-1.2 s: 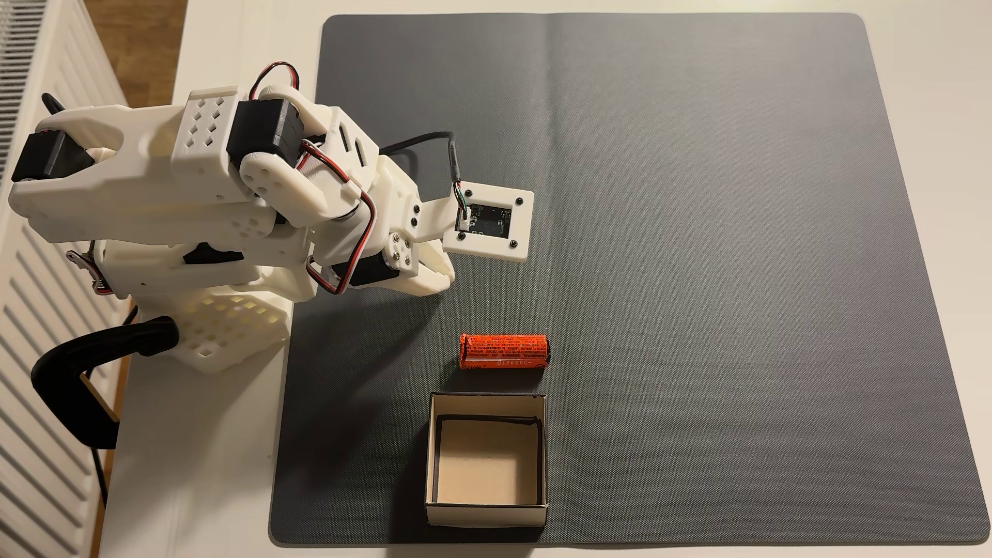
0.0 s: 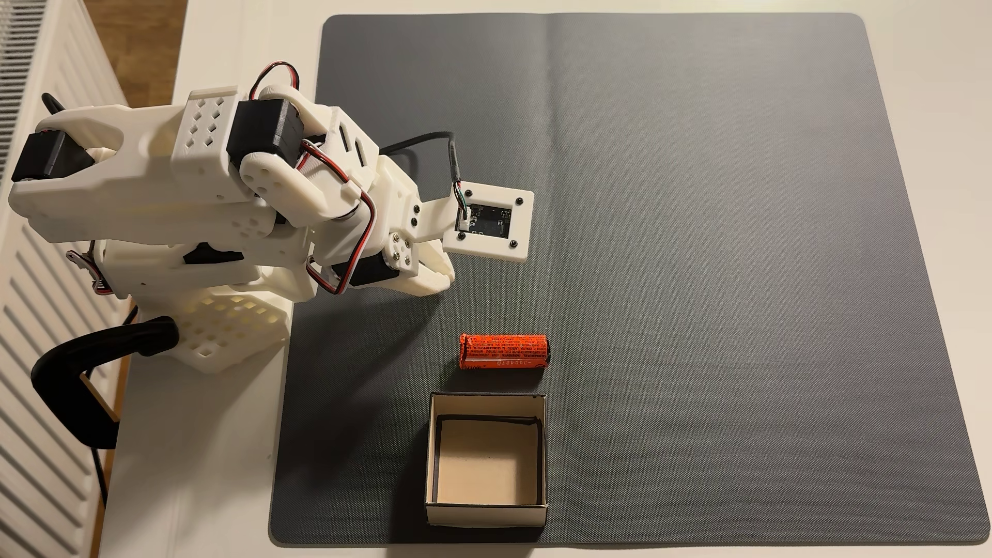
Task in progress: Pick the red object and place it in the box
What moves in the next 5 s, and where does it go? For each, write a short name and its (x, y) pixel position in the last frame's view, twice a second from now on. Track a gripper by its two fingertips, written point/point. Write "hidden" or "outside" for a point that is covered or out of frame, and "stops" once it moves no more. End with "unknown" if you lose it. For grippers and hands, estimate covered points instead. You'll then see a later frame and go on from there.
red cylindrical battery: (504, 350) (504, 350) (504, 350) (504, 350) (504, 350) (504, 350) (505, 347) (507, 361) (510, 390) (508, 418) (501, 447)
gripper: (472, 296)/(472, 296) (470, 304)/(470, 304) (521, 247)/(521, 247) (512, 293)/(511, 293) (549, 334)/(516, 334) (543, 352)/(510, 350) (539, 355)/(517, 354) (552, 335)/(537, 335) (540, 367)/(525, 368) (526, 427)/(513, 428) (531, 425)/(506, 427)

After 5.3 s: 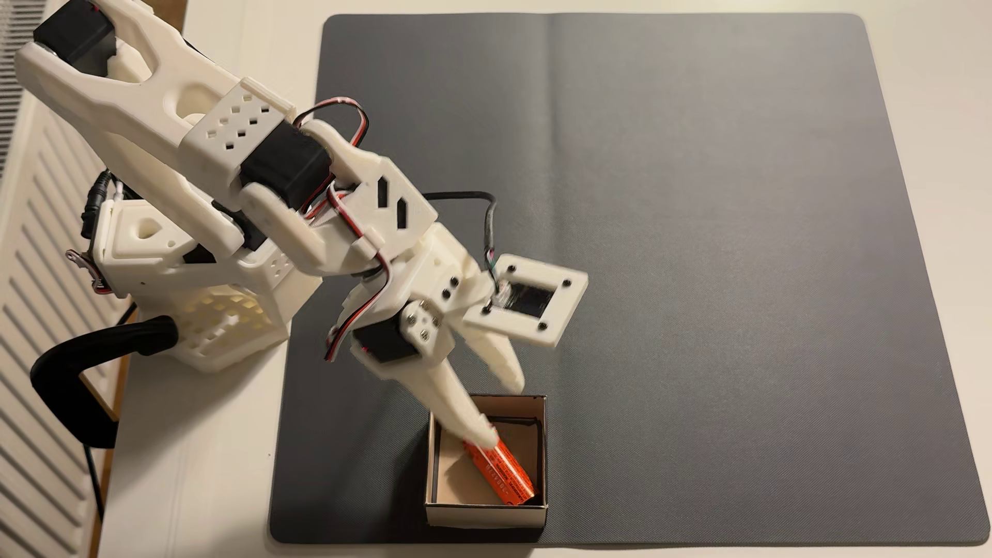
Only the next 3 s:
gripper: (534, 416)/(507, 417) (546, 243)/(546, 243) (518, 233)/(518, 233) (488, 280)/(488, 280) (474, 282)/(474, 282) stops

